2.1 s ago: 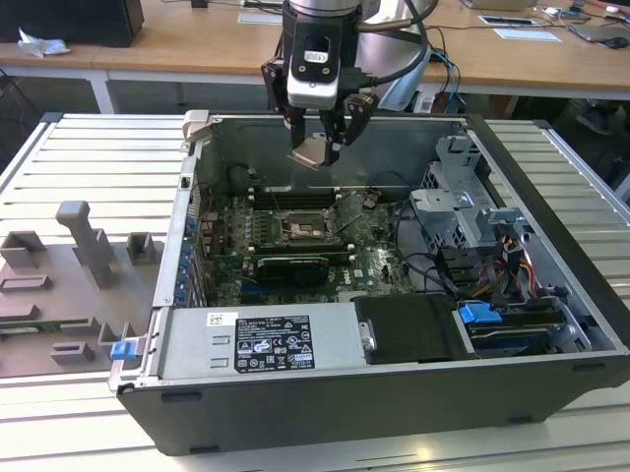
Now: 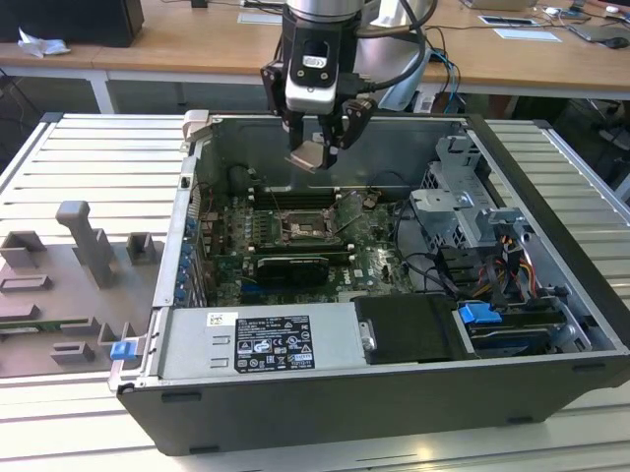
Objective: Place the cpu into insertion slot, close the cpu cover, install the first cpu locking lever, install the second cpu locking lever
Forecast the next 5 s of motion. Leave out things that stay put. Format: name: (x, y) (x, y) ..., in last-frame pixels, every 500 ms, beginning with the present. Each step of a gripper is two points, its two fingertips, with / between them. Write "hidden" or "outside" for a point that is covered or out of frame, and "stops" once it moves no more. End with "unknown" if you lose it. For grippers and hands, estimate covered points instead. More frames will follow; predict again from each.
silver CPU chip: (308, 155) (308, 157) (308, 159) (308, 163) (308, 169) (308, 175) (308, 180) (308, 182) stops
gripper: (326, 166)/(298, 151) (325, 168)/(297, 153) (325, 170)/(298, 154) (324, 174)/(300, 157) (324, 181)/(299, 164) (323, 187)/(301, 169) (322, 193)/(302, 174) (322, 196)/(301, 177) stops

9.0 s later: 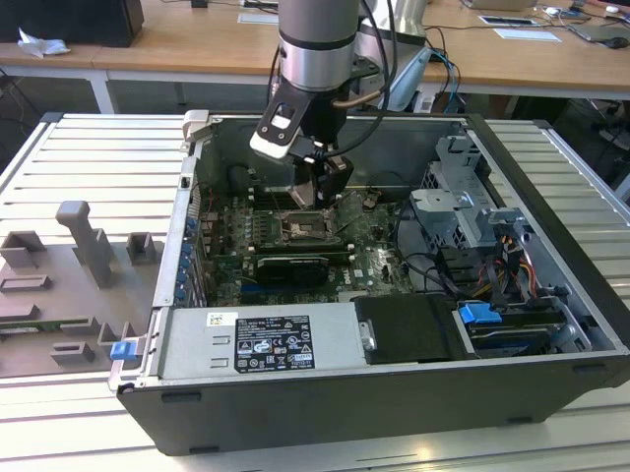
silver CPU chip: (306, 194) (306, 194) (306, 195) (306, 196) (305, 198) (305, 205) (304, 209) (304, 213) stops
gripper: (319, 207)/(304, 187) (319, 207)/(304, 187) (319, 209)/(304, 188) (319, 210)/(304, 189) (318, 210)/(304, 190) (317, 217)/(304, 197) (316, 223)/(305, 202) (314, 227)/(304, 206) stops

